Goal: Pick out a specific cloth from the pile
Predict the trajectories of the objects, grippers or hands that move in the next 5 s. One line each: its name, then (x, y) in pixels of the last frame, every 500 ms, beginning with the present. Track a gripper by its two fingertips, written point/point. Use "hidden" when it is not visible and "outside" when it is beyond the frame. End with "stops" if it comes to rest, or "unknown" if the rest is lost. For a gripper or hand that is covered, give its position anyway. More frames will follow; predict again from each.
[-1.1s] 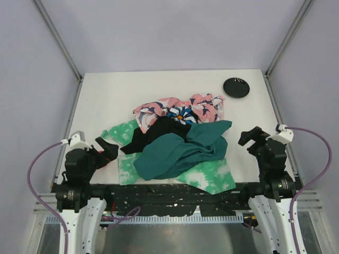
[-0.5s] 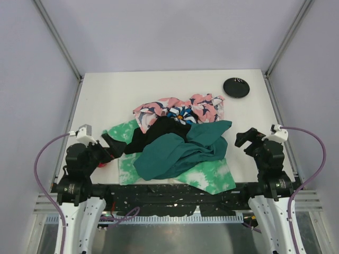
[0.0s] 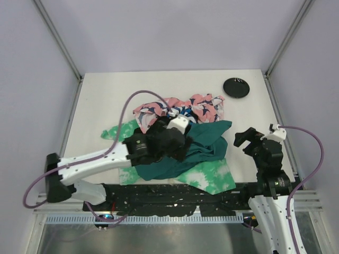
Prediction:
teal cloth: (183, 150) (183, 150) (183, 150) (182, 147) (160, 117) (139, 109) (128, 110) (121, 113) (120, 115) (122, 115) (123, 116)
black cloth with white tag: (156, 133) (156, 133) (156, 133) (154, 131) (152, 129) (159, 127) (156, 125) (152, 125) (152, 125) (161, 117) (196, 83)
plain black cloth: (177, 122) (177, 122) (177, 121) (175, 120) hidden (168, 105) (164, 104) (161, 103) (161, 103) (161, 103) (157, 104)
pink patterned cloth: (180, 110) (180, 110) (179, 109) (177, 107) (183, 109) (189, 111) stops
green tie-dye cloth: (169, 160) (169, 160) (169, 160) (169, 159) (167, 154) (167, 154) (166, 155) (166, 157) (166, 157) (166, 157) (167, 155)
red ball: hidden hidden (100, 159) (100, 159) (100, 159) (100, 159) (96, 161) (91, 166) (82, 170) (81, 171) (84, 172)
left gripper: (190, 140)/(182, 159) (211, 152)/(197, 167) (205, 153)/(195, 163) (196, 148)/(192, 151) (163, 103)/(160, 106) (137, 96)/(135, 100) (120, 94)/(122, 103) (110, 86)/(118, 104) (106, 93)/(117, 113) (118, 105)/(128, 124) (125, 107)/(133, 125)
right gripper: (235, 144)/(245, 151) (235, 146)/(245, 152) (236, 146)/(245, 153) (237, 146)/(246, 153) (237, 146)/(246, 153) (227, 143)/(238, 152) (198, 138)/(210, 151) (162, 136)/(171, 151) (147, 129)/(155, 140) (160, 114)/(164, 119) (213, 73)/(216, 76)

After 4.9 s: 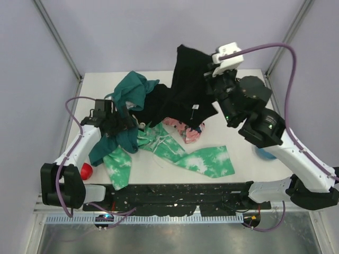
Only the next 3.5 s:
black cloth with white tag: (189, 87) (246, 54) (258, 69) (238, 90) (239, 105) (233, 116) (231, 118) (231, 118)
left gripper: (124, 107)/(133, 125) (125, 107)/(135, 126) (126, 106)/(134, 127) (121, 107)/(133, 125) (123, 113)/(136, 131) (122, 116)/(136, 134) (117, 120)/(133, 136) (112, 124)/(130, 138)
right gripper: (206, 77)/(208, 81) (261, 46)/(264, 49) (267, 58)/(271, 60) (251, 65)/(255, 68) (250, 84)/(253, 86) (237, 108)/(241, 110) (236, 113)/(248, 120) (247, 119)/(257, 126)

